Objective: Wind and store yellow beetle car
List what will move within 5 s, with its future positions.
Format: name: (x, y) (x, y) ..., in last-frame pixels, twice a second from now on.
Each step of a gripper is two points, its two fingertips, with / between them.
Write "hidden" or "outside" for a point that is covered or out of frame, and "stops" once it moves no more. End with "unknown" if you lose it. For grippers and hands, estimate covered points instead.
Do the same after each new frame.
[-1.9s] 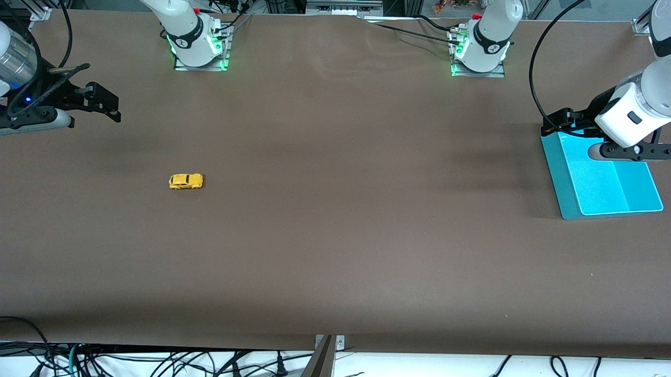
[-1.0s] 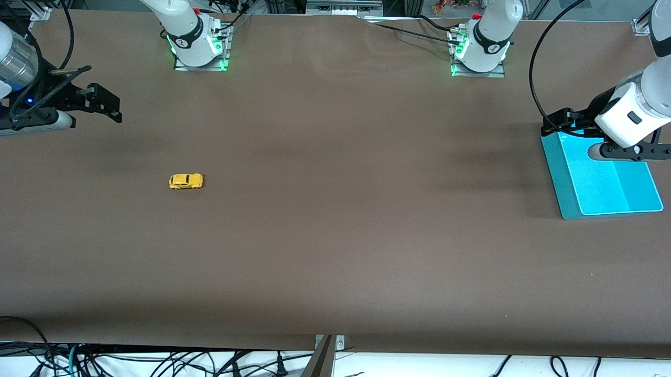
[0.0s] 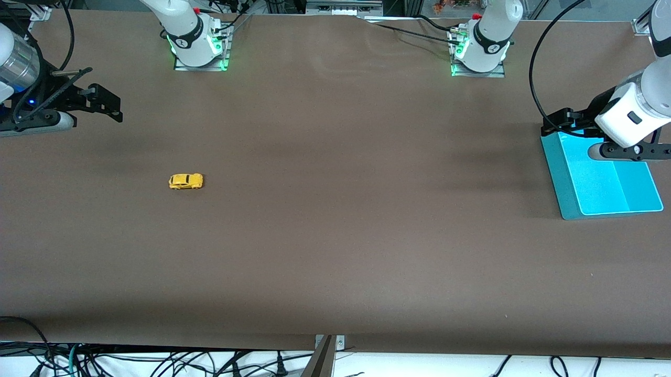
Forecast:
yellow beetle toy car: (186, 181) (186, 181) (186, 181) (186, 181) (186, 181) (186, 181) (186, 181) (186, 181) (186, 181) (189, 182) (207, 184)
robot's left gripper: (544, 131)/(583, 133) (545, 131)/(584, 133) (545, 132)/(584, 133) (545, 132)/(583, 133) (545, 132)/(583, 133) (544, 131)/(582, 133) (539, 126)/(577, 133) (532, 123)/(563, 144) (524, 122)/(544, 152) (521, 128)/(537, 159) (521, 134)/(532, 166)
robot's right gripper: (78, 124)/(120, 119) (78, 124)/(120, 119) (79, 123)/(120, 119) (86, 124)/(126, 120) (103, 139)/(141, 134) (133, 158)/(167, 151) (155, 168)/(180, 149) (175, 190)/(183, 164) (175, 192)/(180, 167) (179, 186)/(181, 175) (200, 189)/(201, 179)

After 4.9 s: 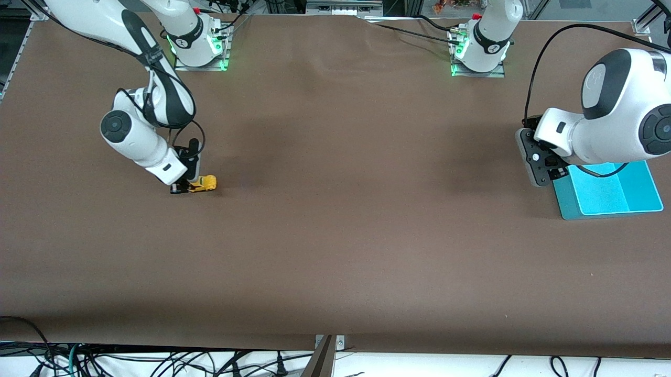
yellow beetle toy car: (200, 183) (228, 184) (231, 185) (218, 186) (184, 187) (163, 187) (222, 191) (309, 195) (396, 200) (460, 202) (521, 204)
robot's left gripper: (521, 134)/(533, 167) (520, 137)/(529, 170) (520, 139)/(527, 171) (518, 140)/(525, 172) (515, 142)/(520, 173) (515, 143)/(520, 174) (514, 143)/(519, 174) (515, 143)/(519, 174) (524, 143)/(528, 174) (539, 151)/(544, 180) (556, 162)/(561, 190)
robot's right gripper: (191, 188)/(193, 177) (221, 188)/(222, 177) (224, 189)/(226, 178) (209, 190)/(211, 179) (174, 192)/(176, 181) (147, 192)/(150, 182) (152, 192)/(155, 178) (149, 201)/(152, 173) (114, 205)/(123, 173) (75, 182)/(104, 153) (80, 157)/(118, 145)

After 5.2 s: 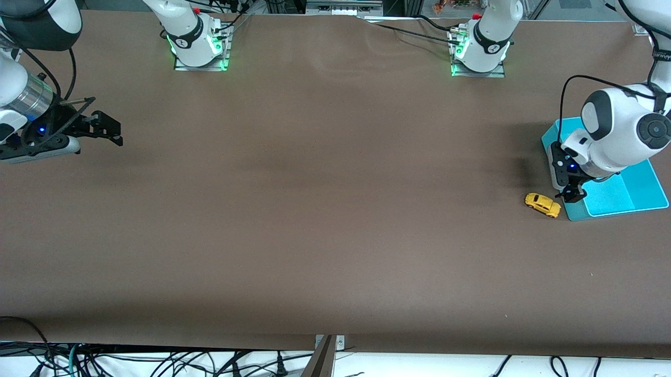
yellow beetle toy car: (542, 205) (542, 205) (542, 205) (542, 206) (543, 204) (544, 194) (575, 173) (601, 154) (590, 159) (587, 163) (587, 164)
robot's left gripper: (554, 168)/(559, 195) (547, 186)/(550, 212) (546, 192)/(548, 218) (542, 192)/(544, 217) (543, 200)/(544, 213) (537, 193)/(539, 207) (576, 165)/(578, 179) (601, 147)/(604, 161) (588, 152)/(591, 165) (586, 156)/(591, 171) (603, 139)/(611, 167)
robot's right gripper: (81, 151)/(120, 143) (90, 146)/(128, 140) (91, 146)/(128, 140) (91, 146)/(129, 140) (95, 148)/(133, 142) stops

